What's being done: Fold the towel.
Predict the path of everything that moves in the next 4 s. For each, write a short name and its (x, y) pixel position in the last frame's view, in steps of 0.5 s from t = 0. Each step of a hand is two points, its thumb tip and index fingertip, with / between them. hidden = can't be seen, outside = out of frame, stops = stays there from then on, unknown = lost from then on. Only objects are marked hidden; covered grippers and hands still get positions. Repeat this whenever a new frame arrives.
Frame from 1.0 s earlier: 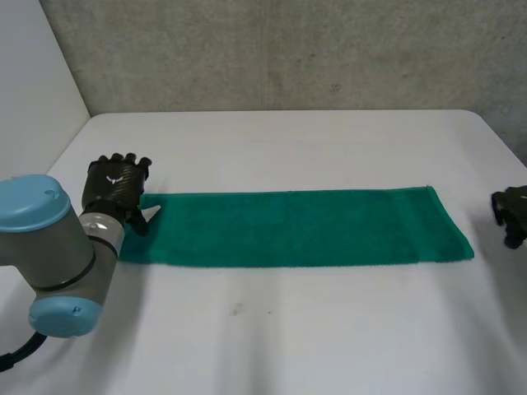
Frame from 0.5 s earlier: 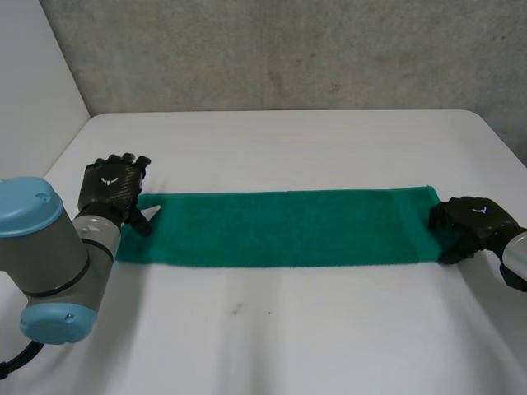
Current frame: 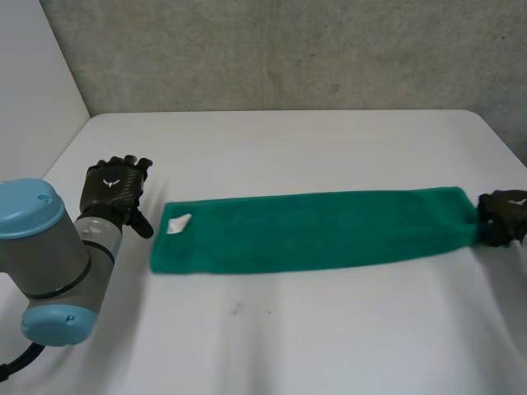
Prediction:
green towel: (317, 230) (361, 236) (303, 242) (303, 242) (300, 240) (296, 238) (284, 239) (276, 243) (274, 244)
left robot hand: (149, 235)/(150, 163) (149, 236)/(150, 165) (153, 239)/(156, 169) (245, 225)/(263, 143) (219, 239)/(231, 165) (194, 250)/(201, 180) (186, 238)/(189, 161) (207, 220)/(210, 141) (224, 253)/(231, 180)
right robot hand: (484, 240)/(480, 222) (506, 193)/(492, 160) (231, 257)/(212, 239) (349, 249)/(320, 184) (362, 257)/(344, 212) (360, 256)/(347, 226) (306, 226)/(280, 185) (299, 225)/(270, 155) (322, 236)/(297, 175)

